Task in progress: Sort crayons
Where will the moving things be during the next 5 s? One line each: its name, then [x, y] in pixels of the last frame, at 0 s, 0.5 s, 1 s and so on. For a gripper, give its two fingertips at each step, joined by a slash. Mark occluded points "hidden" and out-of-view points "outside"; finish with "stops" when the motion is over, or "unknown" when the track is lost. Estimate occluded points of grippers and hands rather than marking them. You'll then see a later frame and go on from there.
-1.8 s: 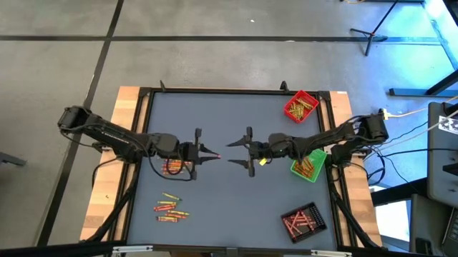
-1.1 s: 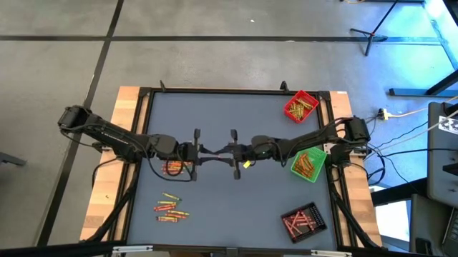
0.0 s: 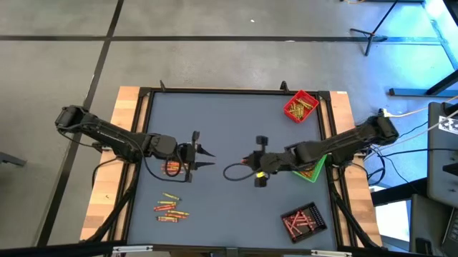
orange crayon: [243, 161] hidden hidden hidden hidden hidden hidden [305, 170] stops
robot's left gripper: [216, 158]/[215, 163] [216, 158]/[215, 163] [216, 158]/[215, 163] [216, 158]/[215, 163] [216, 157]/[215, 163] [216, 150]/[216, 158] [200, 144]/[200, 153] [184, 139]/[186, 148] [177, 139]/[179, 146] [176, 144]/[178, 151] [176, 145]/[178, 152]
robot's right gripper: [243, 161]/[243, 160] [279, 165]/[279, 164] [298, 163]/[298, 163] [308, 161]/[309, 160] [307, 163]/[311, 159] [281, 159]/[287, 150] [251, 159]/[255, 149] [240, 153]/[243, 142] [236, 151]/[238, 140] stops

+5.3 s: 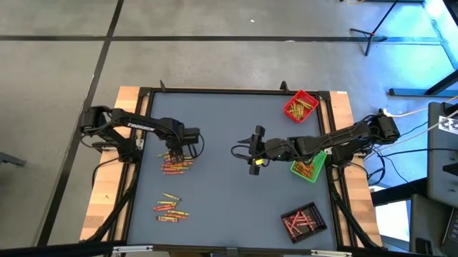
yellow crayon: [165, 154] [166, 155] [166, 155] [165, 153] hidden [203, 141] [212, 148] [218, 154] hidden hidden hidden
robot's left gripper: [175, 144]/[176, 151] [168, 148]/[170, 155] [169, 149]/[170, 152] [170, 150]/[170, 150] [173, 141]/[173, 141] [196, 138]/[196, 138] [217, 148]/[217, 149] [219, 154]/[219, 154] [219, 154]/[219, 155] [210, 150]/[210, 157] [209, 146]/[209, 153]
robot's right gripper: [236, 154]/[238, 143] [236, 154]/[238, 143] [236, 154]/[238, 143] [236, 154]/[238, 143] [236, 154]/[238, 143] [235, 157]/[237, 143] [226, 161]/[227, 145] [214, 161]/[215, 150] [213, 157]/[214, 155] [228, 155]/[229, 153] [265, 130]/[266, 128]

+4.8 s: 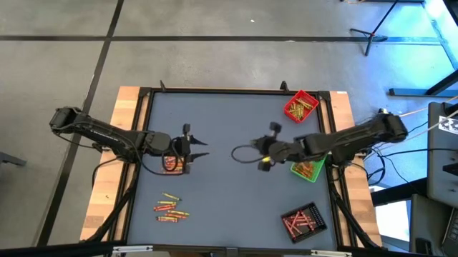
robot's left gripper: [209, 146]/[209, 153] [209, 146]/[209, 153] [209, 146]/[209, 153] [209, 146]/[209, 153] [209, 146]/[209, 153] [209, 146]/[209, 153] [195, 141]/[196, 148] [178, 146]/[179, 152] [176, 149]/[177, 154] stops
robot's right gripper: [251, 144]/[252, 143] [280, 112]/[280, 110] [296, 102]/[297, 101] [299, 100]/[300, 100] [299, 104]/[300, 104] [290, 101]/[297, 98] [253, 125]/[256, 117] [241, 149]/[241, 139] stops

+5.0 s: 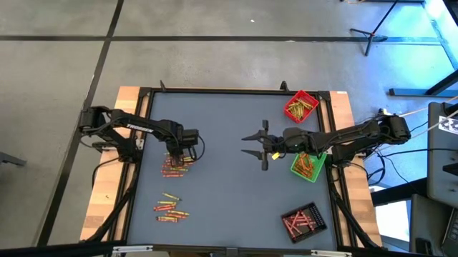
yellow crayon: [179, 166] [183, 161] [204, 152] [219, 151] [221, 154] [221, 155] hidden hidden hidden hidden [296, 111]
robot's left gripper: [178, 150]/[178, 152] [182, 144]/[182, 144] [208, 142]/[208, 142] [223, 151]/[223, 152] [223, 154]/[223, 155] [222, 155]/[222, 155] [222, 153]/[222, 157] [202, 138]/[203, 145] [194, 128]/[196, 135] stops
robot's right gripper: [241, 150]/[242, 140] [241, 150]/[242, 140] [241, 155]/[241, 139] [236, 155]/[237, 141] [223, 163]/[221, 148] [216, 162]/[215, 153] [215, 156]/[215, 154] [236, 134]/[236, 133] [274, 106]/[275, 105] [293, 101]/[293, 100] [300, 108]/[301, 108]

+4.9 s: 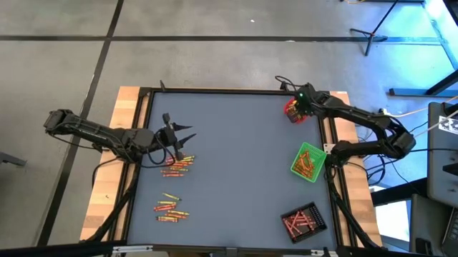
orange crayon: [184, 163] [184, 163] [184, 163] [184, 163] hidden [184, 163] [184, 163] [183, 163] [181, 162] [187, 152] [195, 139]
robot's left gripper: [194, 127]/[196, 134] [194, 127]/[196, 134] [195, 129]/[197, 136] [198, 135]/[200, 142] [196, 144]/[196, 150] [185, 148]/[185, 153] [183, 150]/[183, 156] [183, 151]/[183, 155] [182, 151]/[182, 151] [186, 141]/[186, 141] [197, 137]/[197, 137]
robot's right gripper: [299, 107]/[300, 107] [296, 109]/[300, 107] [274, 108]/[280, 102] [248, 135]/[251, 126] [244, 150]/[245, 140] [244, 151]/[245, 140] stops

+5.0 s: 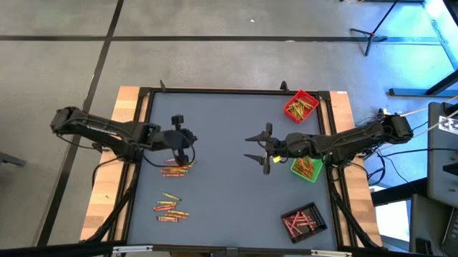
orange crayon: [195, 139] [209, 148] [212, 151] [215, 153] [216, 152] [242, 157] [270, 166] hidden hidden hidden hidden
robot's left gripper: [197, 137]/[197, 137] [211, 148]/[211, 148] [213, 152]/[213, 152] [215, 152]/[215, 153] [214, 150]/[214, 155] [207, 142]/[207, 149] stops
robot's right gripper: [244, 154]/[245, 140] [240, 157]/[242, 139] [224, 160]/[225, 143] [209, 158]/[210, 149] [212, 154]/[212, 153] [240, 153]/[240, 152] [277, 167]/[277, 167] [301, 163]/[302, 162] [306, 161]/[307, 160] [306, 162]/[307, 161] [303, 165]/[309, 159]

